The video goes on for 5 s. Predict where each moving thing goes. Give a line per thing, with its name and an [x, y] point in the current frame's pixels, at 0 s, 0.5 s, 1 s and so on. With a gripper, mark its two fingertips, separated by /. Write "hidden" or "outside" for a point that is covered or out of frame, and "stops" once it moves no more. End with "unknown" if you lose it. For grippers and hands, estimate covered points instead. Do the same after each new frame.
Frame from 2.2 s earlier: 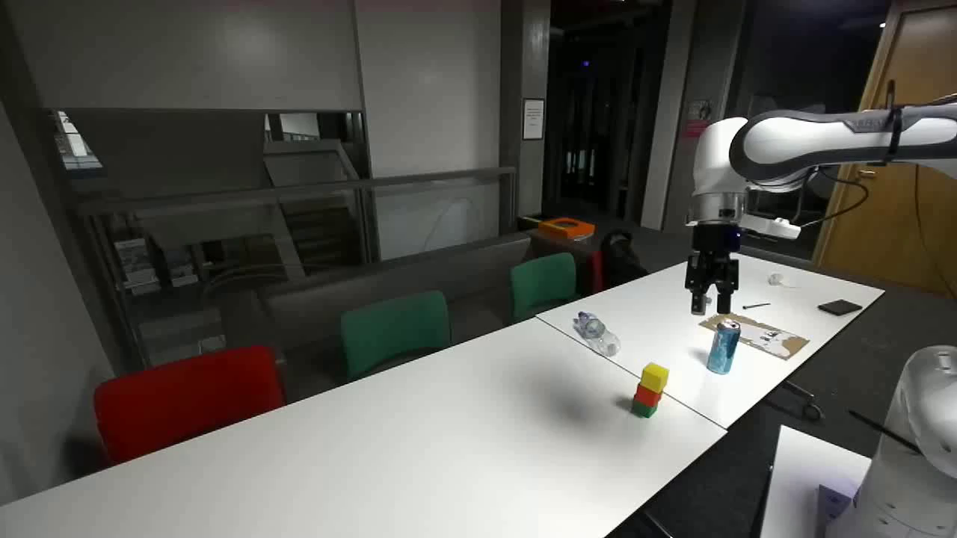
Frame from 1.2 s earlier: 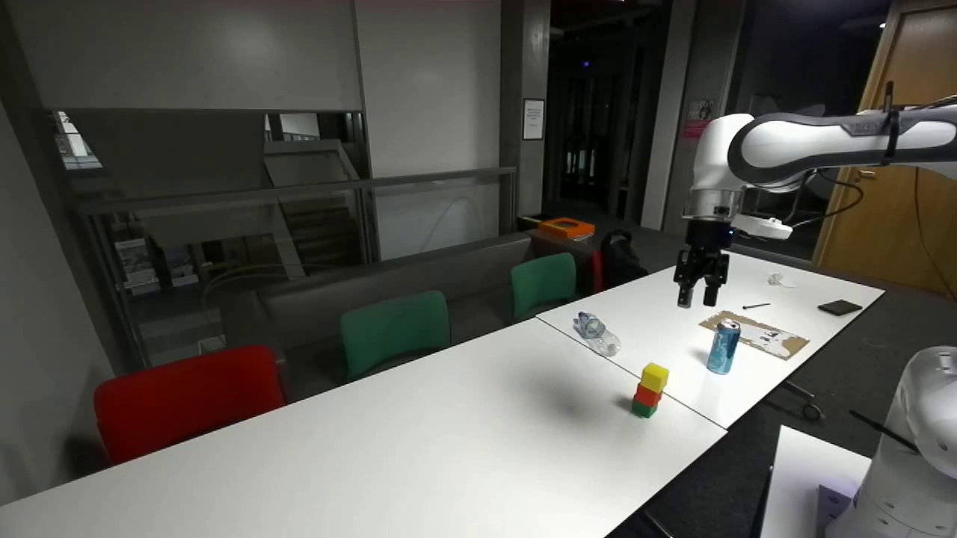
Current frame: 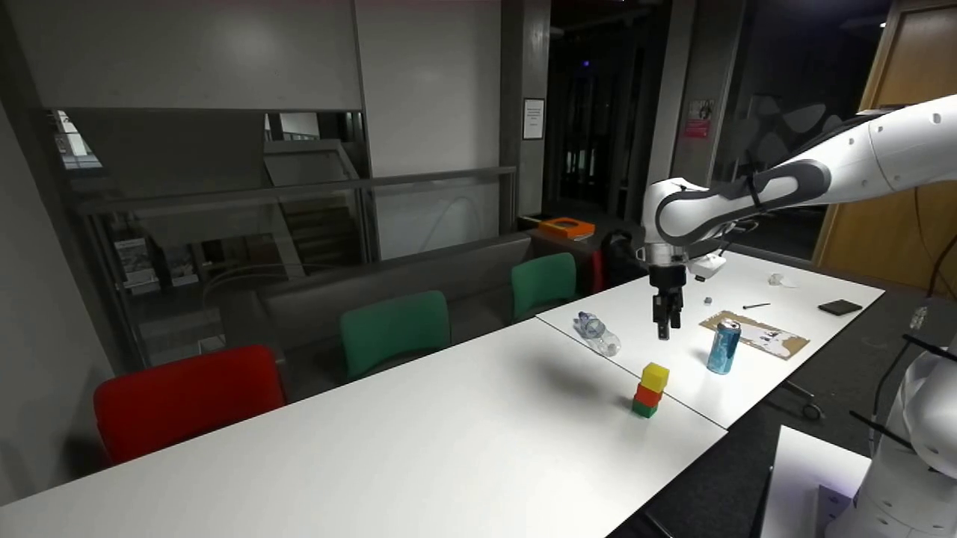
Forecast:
gripper: [676, 328]/[665, 339] [674, 326]/[661, 339] [674, 335]/[655, 350] [670, 343]/[655, 360] [664, 343]/[654, 359] [655, 340]/[644, 355] [647, 342]/[633, 356] [657, 352]/[641, 365] [660, 361]/[644, 375] stops

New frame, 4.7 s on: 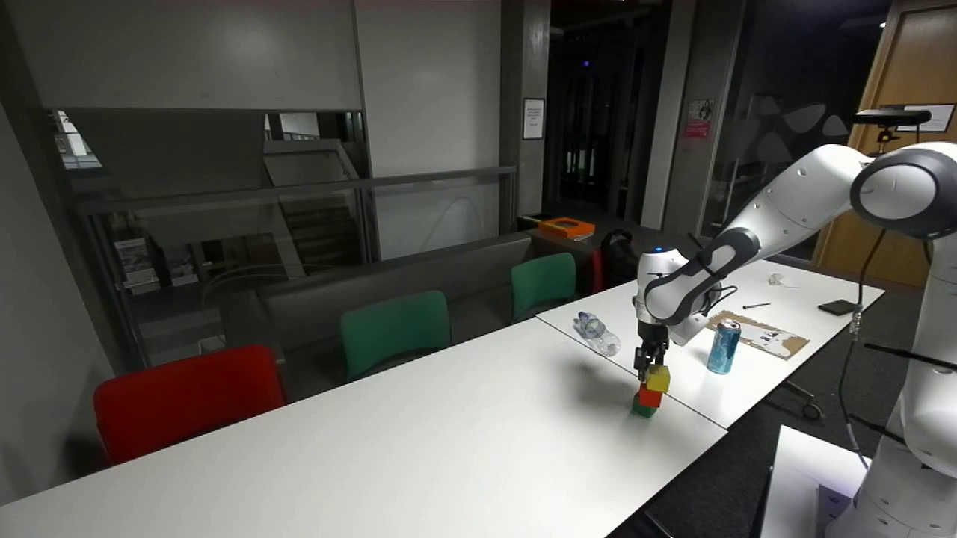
yellow cube: [658, 378] [659, 378] [659, 378] [660, 377] [664, 373] [670, 367] [680, 362] [690, 365] [687, 369] [681, 374] [679, 381]
gripper: [658, 366]/[643, 381] [659, 366]/[645, 381] [663, 365]/[651, 382] [663, 366]/[653, 382] [662, 369]/[655, 381] [668, 363]/[661, 374] [680, 356]/[671, 366] [691, 360]/[681, 369] [688, 363]/[679, 372] [682, 367]/[672, 376] [679, 376]/[670, 386]

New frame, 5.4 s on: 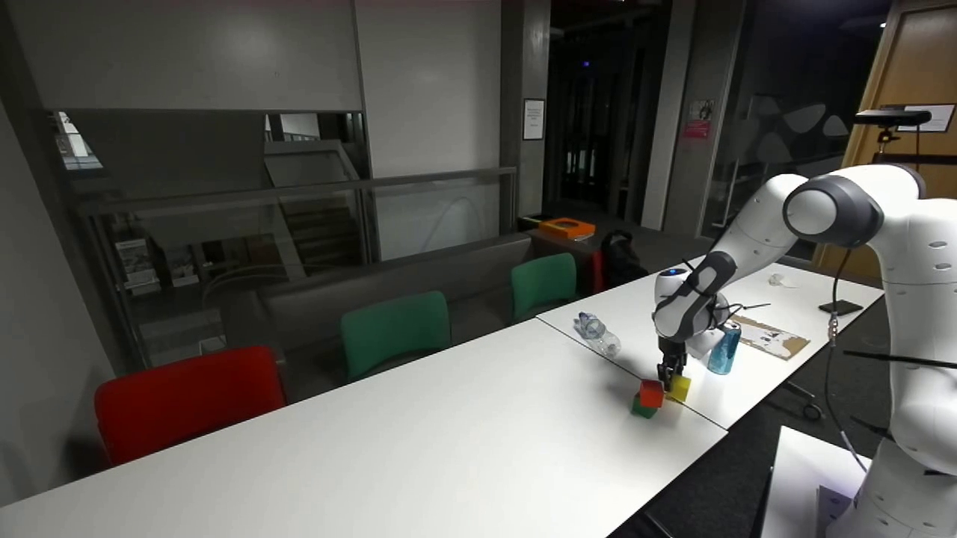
gripper: [678, 381]/[669, 390] [679, 382]/[669, 393] [678, 375]/[664, 389] [678, 361]/[664, 375] [680, 345]/[665, 358] [669, 349]/[658, 366] [656, 357]/[649, 376] [661, 353]/[660, 376] [658, 358]/[664, 381] [648, 359]/[655, 380] [642, 363]/[648, 383]

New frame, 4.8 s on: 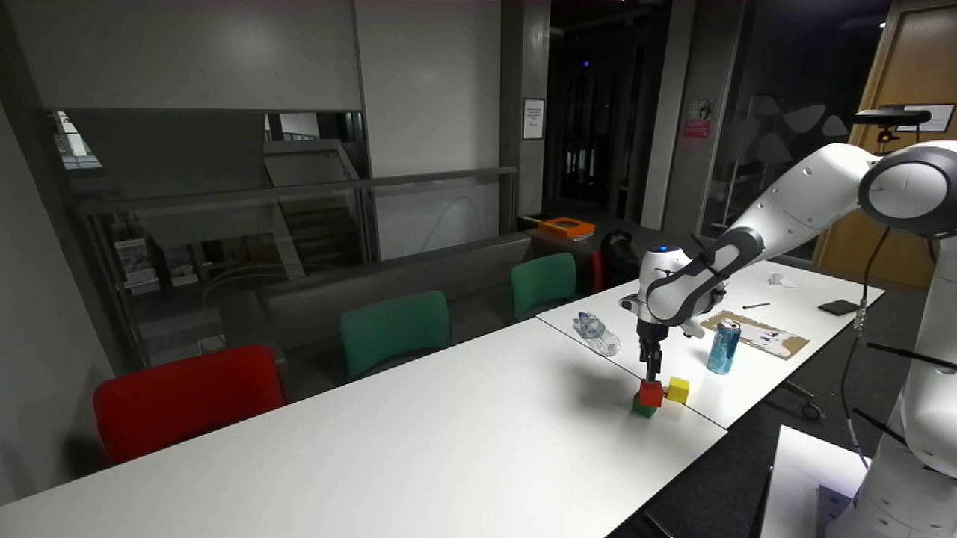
red cube: [650, 393] [650, 393] [650, 393] [650, 391] [646, 384] [635, 373] [626, 368] [621, 371] [607, 377] [594, 382] [586, 386]
gripper: [644, 362]/[650, 381] [640, 368]/[646, 388] [643, 379]/[649, 399] [646, 386]/[651, 401] [644, 384]/[647, 395] [632, 371]/[635, 382] [621, 364]/[625, 375] [618, 369]/[622, 381] [600, 375]/[604, 387] [587, 378]/[591, 390] [583, 386]/[587, 398]

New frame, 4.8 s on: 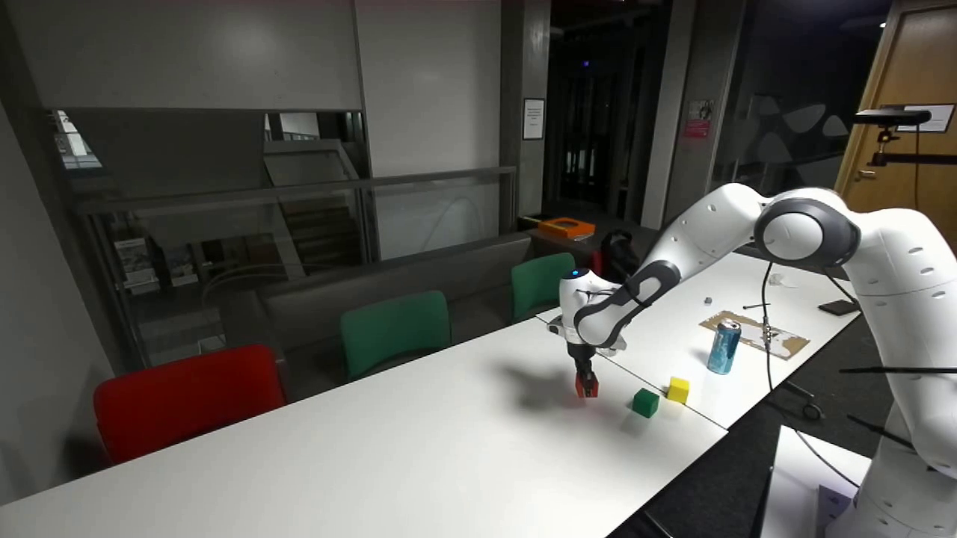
gripper: [583, 383]/[588, 395] [583, 389]/[587, 401] [582, 390]/[586, 402] [585, 390]/[589, 402] [588, 390]/[592, 401] [591, 388]/[595, 399] [593, 387]/[597, 397] [588, 383]/[592, 394] [593, 384]/[601, 403] [616, 380]/[622, 401] [648, 390]/[647, 409]

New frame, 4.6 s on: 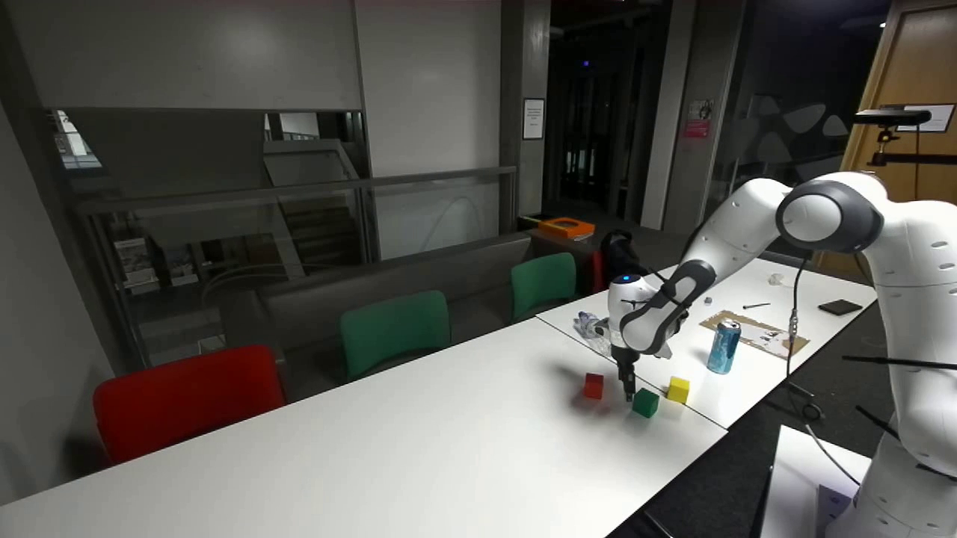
green cube: [644, 403] [644, 403] [644, 403] [644, 403] [644, 403] [644, 403] [646, 403] [644, 403] [643, 385] [642, 360] [635, 353]
gripper: [622, 380]/[628, 401] [652, 393]/[648, 411] [662, 393]/[645, 405] [661, 385]/[639, 396] [652, 382]/[633, 396] [650, 390]/[635, 405] [652, 394]/[636, 410] [647, 401]/[639, 410] [648, 390]/[640, 400] [644, 355]/[638, 366] [632, 344]/[627, 356]

